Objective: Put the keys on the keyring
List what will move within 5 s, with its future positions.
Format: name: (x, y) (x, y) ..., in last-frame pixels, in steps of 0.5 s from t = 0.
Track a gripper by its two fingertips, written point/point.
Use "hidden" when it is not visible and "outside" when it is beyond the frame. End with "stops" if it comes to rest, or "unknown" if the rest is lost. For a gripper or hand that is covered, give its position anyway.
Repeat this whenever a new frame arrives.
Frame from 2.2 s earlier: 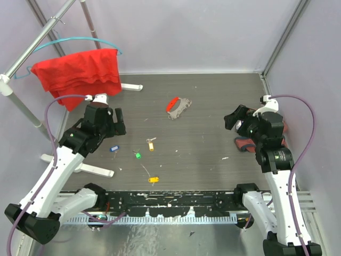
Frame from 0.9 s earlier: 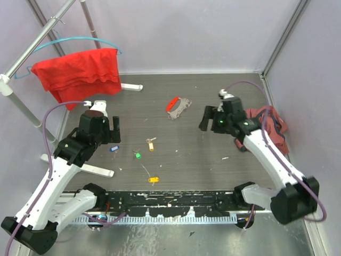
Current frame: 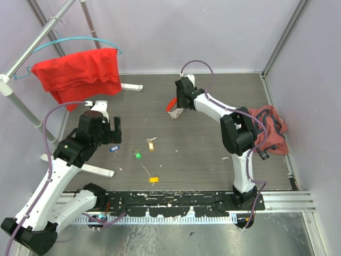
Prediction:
metal keyring holder with red handle: (178, 107) (178, 107) (178, 107) (178, 107) (178, 107) (178, 107) (178, 107) (178, 107) (179, 107) (179, 108) (176, 116)
robot's right gripper: (182, 106)/(191, 105) (185, 106)/(192, 106) (181, 110)/(187, 109) (173, 114)/(180, 112) (168, 116)/(174, 114) (166, 114)/(173, 113) (166, 115)/(173, 115) (167, 117)/(172, 116) (169, 116)/(169, 116) (173, 117)/(173, 117) (176, 121)/(176, 121)

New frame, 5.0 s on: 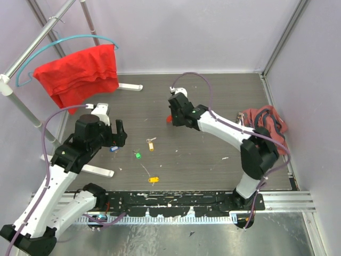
metal keyring holder with red handle: (176, 117) (185, 145) (175, 157) (172, 158) (172, 158) (172, 158) (172, 158) (172, 158) (180, 155) (186, 145) (182, 134)
robot's left gripper: (107, 133)/(126, 134) (128, 130)/(143, 134) (145, 131)/(160, 138) (122, 131)/(141, 133) (118, 136)/(137, 140) (118, 137)/(136, 142) (118, 137)/(136, 142) (118, 137)/(136, 142) (119, 132)/(137, 137) (141, 127)/(158, 137) (162, 123)/(175, 141)
robot's right gripper: (176, 121)/(176, 121) (185, 127)/(185, 127) (191, 129)/(193, 129) (190, 146)/(196, 145) (185, 162)/(191, 160) (187, 163)/(191, 162) (187, 161)/(189, 160) (188, 160)/(188, 160) (180, 143)/(180, 143) (184, 132)/(184, 132) (187, 124)/(187, 124)

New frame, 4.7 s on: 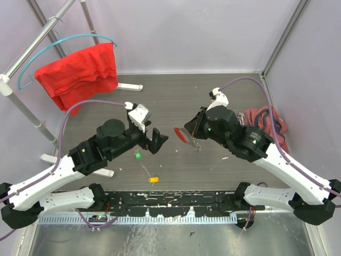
metal keyring holder with red handle: (187, 138) (177, 131) (177, 135) (177, 139) (181, 146) (178, 144) (177, 141) (178, 146) (177, 145) (177, 145) (180, 146)
robot's left gripper: (152, 123)/(168, 136) (167, 122)/(178, 142) (174, 125)/(181, 141) (180, 127)/(184, 138) (183, 130)/(185, 135) (182, 128)/(186, 137) (184, 132)/(185, 134) (182, 128)/(185, 136) (182, 127)/(187, 138) (184, 131)/(186, 137) (185, 133)/(186, 136)

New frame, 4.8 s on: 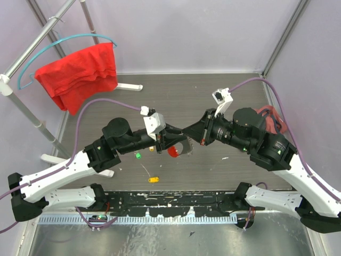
metal keyring holder with red handle: (180, 147) (181, 145) (180, 145) (180, 146) (179, 147) (178, 146) (174, 150) (169, 153) (168, 156) stops
robot's left gripper: (185, 133)/(186, 136) (186, 135)/(186, 135) (186, 136)/(186, 136) (185, 137)/(185, 137) (185, 138)/(185, 138) (184, 138)/(184, 138) (181, 144)/(181, 144) (178, 149)/(178, 149) (177, 154)/(177, 154) stops
robot's right gripper: (184, 130)/(184, 130) (185, 130)/(185, 130) (183, 130)/(186, 129) (184, 132)/(187, 131) (187, 135)/(189, 133) (187, 135)/(189, 134) (187, 139)/(190, 135) (181, 152)/(185, 146) (180, 155)/(183, 150) (179, 154)/(180, 153) (180, 152)/(180, 152)

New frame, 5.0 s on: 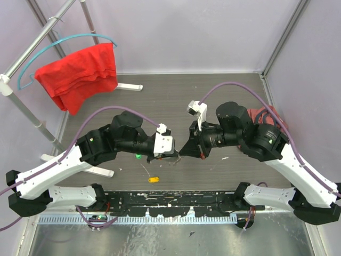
metal keyring holder with red handle: (168, 157) (176, 151) (177, 147) (179, 146) (182, 145) (185, 139) (189, 133) (192, 128) (174, 144) (164, 159) (162, 166)
robot's left gripper: (178, 155)/(178, 155) (182, 148)/(182, 148) (183, 143)/(183, 143) (184, 141)/(184, 141) (186, 137)/(186, 137) (180, 133)/(183, 143) (186, 132)/(190, 143) (174, 127)/(178, 139) (159, 139)/(161, 151) (155, 149)/(155, 154) (159, 150)/(159, 156)
robot's right gripper: (181, 152)/(181, 152) (186, 143)/(186, 143) (188, 137)/(188, 137) (189, 135)/(189, 135) (191, 131)/(191, 131) (199, 122)/(199, 122) (204, 119)/(204, 119) (198, 112)/(198, 112) (173, 138)/(173, 138) (164, 149)/(164, 149) (164, 151)/(164, 151)

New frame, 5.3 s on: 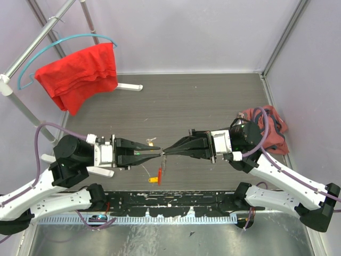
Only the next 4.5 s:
metal keyring holder with red handle: (161, 168) (164, 167) (161, 166) (158, 165) (156, 162) (162, 152) (161, 153) (161, 145) (154, 137) (146, 144)
robot's left gripper: (161, 149)/(161, 154) (163, 150)/(163, 153) (165, 151)/(165, 152) (164, 151)/(164, 151) (157, 148)/(157, 148) (156, 147)/(156, 147) (157, 149)/(157, 149) (160, 144)/(160, 144) (149, 126)/(149, 126) (142, 134)/(142, 134)
robot's right gripper: (164, 151)/(164, 151) (164, 150)/(164, 150) (164, 150)/(164, 150) (166, 155)/(164, 142) (174, 154)/(172, 141) (171, 144)/(170, 134) (173, 140)/(172, 131) (174, 138)/(174, 131) (183, 131)/(189, 123) (185, 153)/(194, 151)

